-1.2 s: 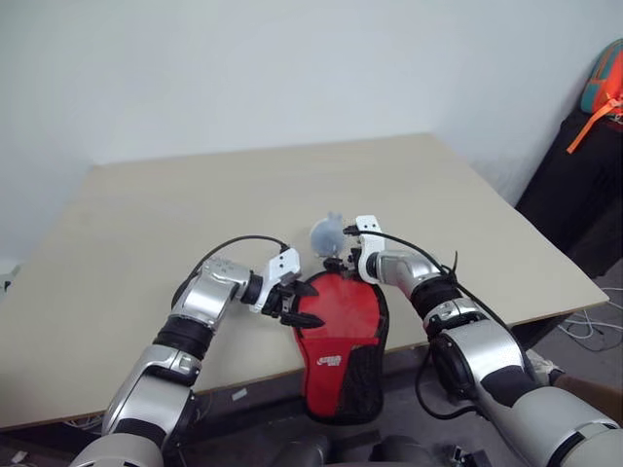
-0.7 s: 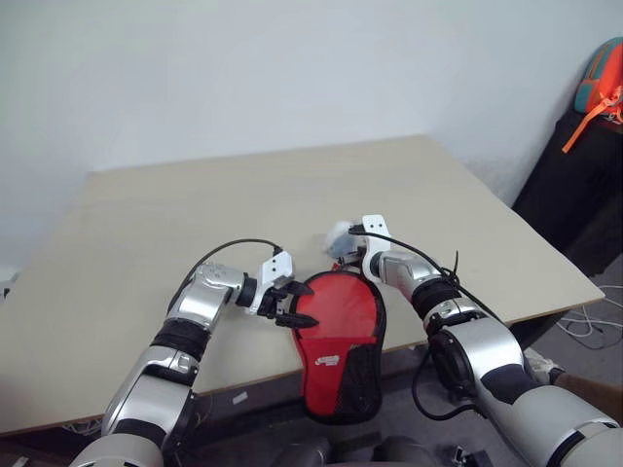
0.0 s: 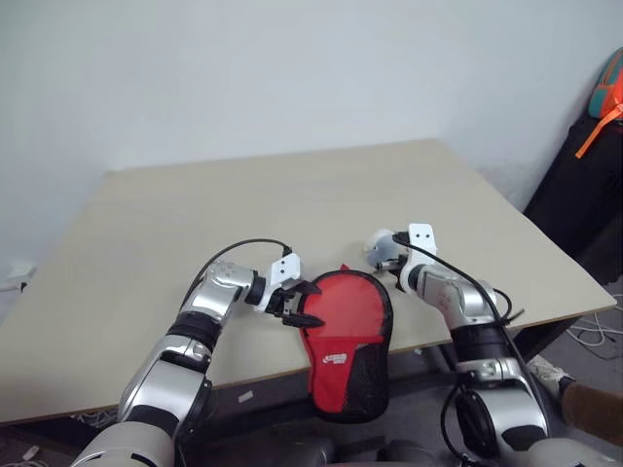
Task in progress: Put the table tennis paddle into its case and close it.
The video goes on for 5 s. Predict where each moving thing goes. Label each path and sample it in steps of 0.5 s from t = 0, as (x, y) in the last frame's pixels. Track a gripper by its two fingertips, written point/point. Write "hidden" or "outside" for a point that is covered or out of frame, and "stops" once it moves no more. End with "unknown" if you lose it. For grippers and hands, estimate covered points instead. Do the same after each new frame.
red and black paddle case: (347, 341) (351, 342) (354, 344) (361, 349) (363, 352) (357, 350) stops
blue-grey plush zipper charm: (384, 249) (416, 276) (433, 313) (439, 344) (439, 347) (431, 326) (428, 325) (427, 335) (433, 363) (429, 391) (425, 418)
right gripper: (376, 265)/(385, 258) (407, 293)/(416, 285) (425, 331)/(433, 323) (428, 364)/(438, 355) (427, 373)/(440, 361) (439, 337)/(461, 324) (430, 316)/(456, 306) (413, 333)/(429, 327) (424, 359)/(436, 355) (421, 393)/(431, 388) (414, 426)/(425, 420)

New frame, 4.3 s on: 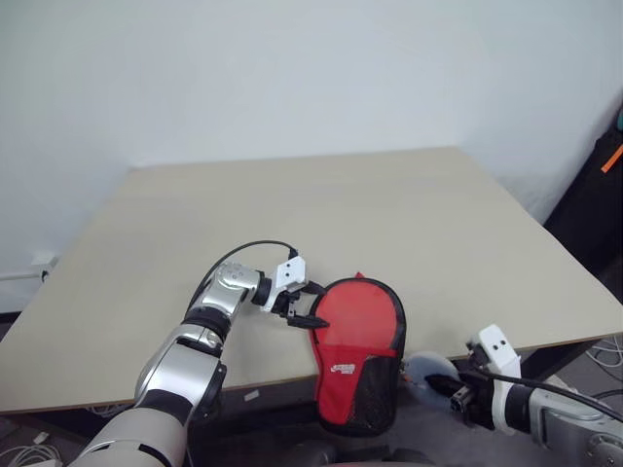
red and black paddle case: (357, 352) (357, 351) (357, 350) (356, 348) (359, 344) (357, 341) (348, 339) (346, 336) (346, 322) (380, 281) (388, 267)
blue-grey plush zipper charm: (431, 378) (427, 405) (423, 432) (376, 435) (352, 438) (363, 436) (351, 440) (360, 428) (390, 412) (385, 382) (389, 369)
left gripper: (330, 324)/(327, 293) (330, 324)/(327, 292) (329, 324)/(326, 292) (329, 322)/(325, 291) (334, 306)/(328, 280) (333, 288)/(326, 269) (323, 294)/(316, 276) (321, 310)/(316, 289) (305, 311)/(300, 287) (303, 305)/(295, 285) (302, 301)/(292, 283)
right gripper: (424, 377)/(434, 373) (417, 411)/(428, 405) (410, 444)/(422, 437) (422, 401)/(443, 382) (415, 316)/(444, 304) (398, 280)/(423, 280) (377, 286)/(397, 287) (376, 289)/(386, 289) (376, 276)/(383, 275) (410, 249)/(417, 250) (419, 247)/(426, 249)

